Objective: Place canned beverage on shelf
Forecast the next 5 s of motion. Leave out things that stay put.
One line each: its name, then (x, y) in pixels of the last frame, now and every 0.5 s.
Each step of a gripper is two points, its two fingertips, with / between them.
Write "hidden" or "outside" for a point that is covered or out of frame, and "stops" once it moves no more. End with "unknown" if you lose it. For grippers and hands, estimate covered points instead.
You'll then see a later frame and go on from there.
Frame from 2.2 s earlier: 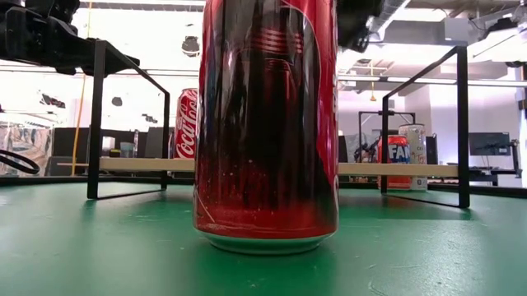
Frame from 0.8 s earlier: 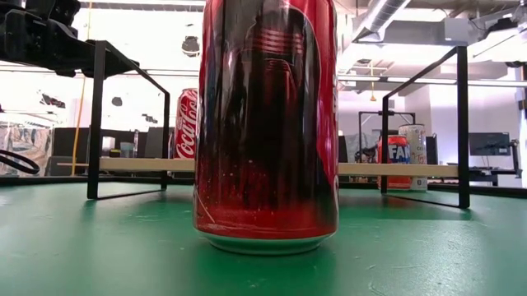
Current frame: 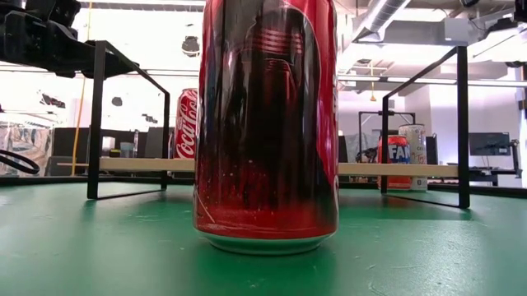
white Celsius can: hidden hidden hidden hidden hidden hidden (525, 132) (525, 132) (525, 132) (444, 114) (388, 85)
robot's right gripper: outside outside outside outside outside outside outside outside outside (431, 78)/(456, 78) (388, 62)/(407, 61)

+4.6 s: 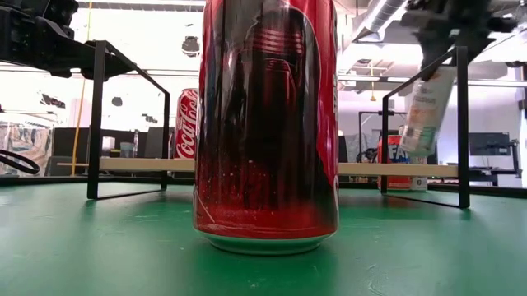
white Celsius can: (427, 110) (378, 79) (362, 82) (363, 106) (363, 116) stops
robot's left gripper: (135, 65)/(114, 56) (136, 65)/(114, 57) (135, 65)/(114, 57) (135, 65)/(114, 57) (135, 66)/(113, 58) (135, 66)/(113, 58) (135, 67)/(113, 60) (135, 68)/(113, 61) (133, 59)/(105, 49) (119, 18)/outside outside
robot's right gripper: (424, 81)/(447, 78) (380, 49)/(399, 49) (366, 54)/(375, 60) (369, 85)/(372, 92) (367, 86)/(369, 94) (366, 85)/(368, 94) (362, 83)/(364, 94) (338, 37)/(344, 55) outside outside outside

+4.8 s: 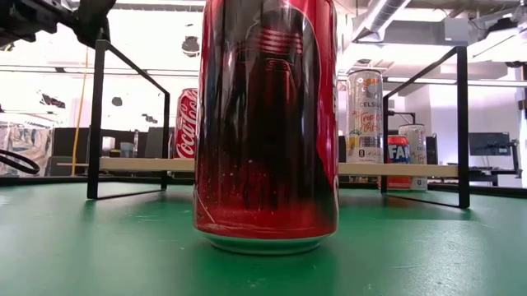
red Coca-Cola Star Wars can: (266, 122) (266, 122) (266, 122) (265, 122) (263, 121) (257, 118) (243, 115) (229, 111) (220, 109) stops
robot's left gripper: outside (113, 1)/outside (112, 3)/outside (109, 2)/outside (109, 4)/outside (109, 5)/outside (108, 6)/outside (108, 12)/outside stops
robot's right gripper: outside outside outside/(235, 6) outside/(235, 47) (274, 18)/(237, 72) (258, 11)/(231, 54) (210, 22)/(211, 48) (205, 54)/(216, 73) (204, 56)/(216, 76) (238, 13)/(242, 38) (251, 99)/(255, 100)

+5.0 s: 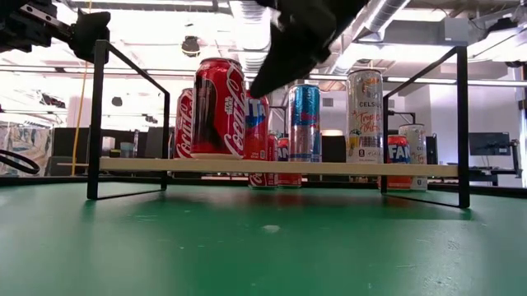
red Coca-Cola Star Wars can: (219, 109) (204, 109) (189, 109) (180, 109) (179, 109) (181, 110) (184, 112) (183, 113) (181, 113) stops
robot's left gripper: (109, 14)/outside (109, 14)/outside (109, 15)/outside (110, 18)/outside (110, 17)/outside (110, 17)/outside (110, 20)/outside (110, 18)/outside (110, 19)/outside (135, 3)/outside (195, 48)/(184, 29)
robot's right gripper: (251, 99)/(255, 100) (247, 97)/(247, 97) (224, 108)/(224, 108) (200, 94)/(200, 94) (182, 75)/(182, 75) (181, 60)/(181, 61) (187, 59)/(188, 60) (203, 96)/(203, 96) (203, 86)/(204, 86) outside (355, 23)/(355, 23)

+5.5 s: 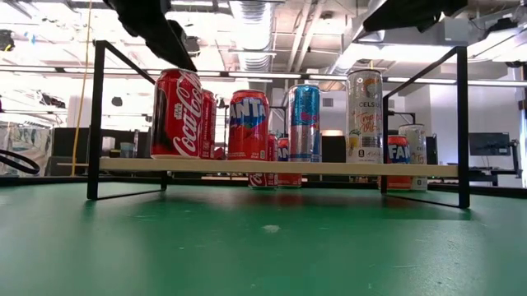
robot's left gripper: (199, 72)/(191, 59) (204, 78)/(197, 68) (201, 68)/(194, 54) (189, 79)/(182, 66) (188, 78)/(180, 64) (192, 77)/(182, 63) (193, 53)/(182, 36) (169, 23)/(152, 2) (157, 32)/(135, 7) (156, 28)/(131, 2) (155, 31)/(130, 5)
robot's right gripper: (365, 28)/(365, 28) (368, 46)/(368, 46) (368, 46)/(368, 46) (365, 47)/(365, 48) (364, 48)/(364, 48) (364, 48)/(364, 48) (354, 17)/(354, 17) outside (327, 35)/(327, 36) (380, 91)/(381, 91) (379, 114)/(382, 114)

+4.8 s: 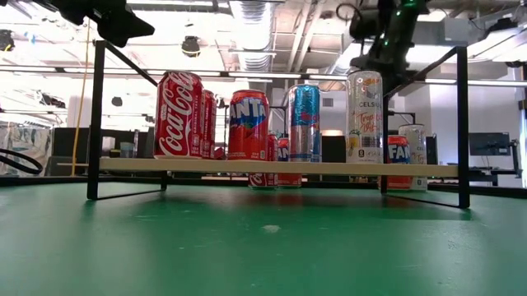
orange Fanta can: (394, 163) (394, 163) (394, 163) (394, 163) (394, 163) (394, 163) (394, 163) (394, 163) (394, 162) (384, 133) (368, 86)
robot's left gripper: (155, 28)/(131, 2) (154, 32)/(129, 7) (152, 38)/(126, 15) (153, 38)/(130, 14) (158, 41)/(142, 22) (162, 24)/(147, 1) (162, 23)/(146, 1) (161, 26)/(145, 6) stops
robot's right gripper: (378, 109)/(380, 109) (376, 114)/(379, 115) (361, 110)/(361, 109) (373, 109)/(370, 108) (389, 110)/(373, 102) (404, 116)/(386, 113) (407, 130)/(390, 130) (405, 141)/(389, 140) (402, 151)/(387, 151) (402, 143)/(387, 143) (377, 76)/(367, 69)

